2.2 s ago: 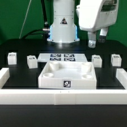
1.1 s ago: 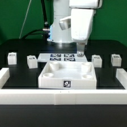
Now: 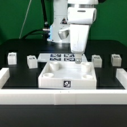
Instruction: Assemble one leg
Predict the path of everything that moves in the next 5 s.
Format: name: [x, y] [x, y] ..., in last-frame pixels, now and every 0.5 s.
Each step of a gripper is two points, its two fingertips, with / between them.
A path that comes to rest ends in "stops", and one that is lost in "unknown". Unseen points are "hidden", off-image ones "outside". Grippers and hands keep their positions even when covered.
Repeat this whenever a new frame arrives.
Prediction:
white square tabletop: [68, 75] [68, 75] [68, 75] [68, 75] [65, 77] [67, 77] [75, 79] [87, 80] [96, 81] [98, 82] [98, 82]
gripper: [78, 63]/[79, 56] [77, 65]/[78, 58] [72, 72]/[73, 64] [71, 71]/[72, 67] [72, 69]/[72, 68] [72, 69]/[72, 68] [71, 70]/[71, 70] [79, 71]/[79, 71] [94, 74]/[93, 73] [94, 74]/[93, 73] [96, 78]/[91, 70]

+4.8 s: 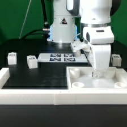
gripper: [95, 76]/[92, 72] [96, 78]/[91, 70] [101, 67]/[96, 61] [101, 63]/[100, 57] [98, 61]/[109, 56] [106, 58]/[123, 56] [109, 58]/outside [108, 57]/[126, 56] [108, 55]/[126, 54] [107, 54]/[125, 54] [108, 58]/[125, 58]

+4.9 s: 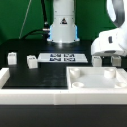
white table leg with tags: [116, 60] [116, 60] [116, 60] [115, 60] [116, 54] [117, 47] [110, 46] [109, 46] [110, 47] [118, 49] [117, 53]
gripper: [107, 58]/[125, 57] [107, 59]/[123, 59] [111, 60]/[118, 60] [111, 60]/[118, 60] [110, 46]/[118, 46] [112, 47]/[120, 47] [105, 46]/[114, 45] [102, 44]/[111, 43] [106, 44]/[115, 43] [112, 47]/[122, 46] [111, 51]/[121, 50]

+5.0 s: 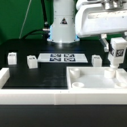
white table leg with tags: [117, 53] [121, 63] [122, 67] [122, 71] [122, 71] stops
gripper: [111, 51]/[121, 50] [115, 60]/[125, 58] [116, 64]/outside [118, 68]/outside [115, 70]/[126, 69] [111, 70]/outside [108, 71]/outside [108, 63]/outside [107, 65]/outside [108, 67]/outside [114, 66]/[125, 64]

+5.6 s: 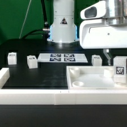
gripper: [115, 65]/[126, 65] [117, 65]/[124, 66] [118, 64]/[123, 67] [116, 64]/outside [112, 69]/outside [108, 70]/outside [113, 70]/outside [115, 69]/outside [118, 69]/[126, 71] [122, 69]/[125, 72] [121, 67]/[126, 73]

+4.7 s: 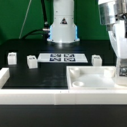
gripper: [123, 69]/[124, 72] [119, 67]/outside [116, 66]/outside [110, 69]/outside [115, 69]/outside [116, 69]/outside [117, 68]/[125, 70] [121, 67]/[123, 71] [122, 67]/[122, 71] [117, 65]/outside [113, 65]/outside

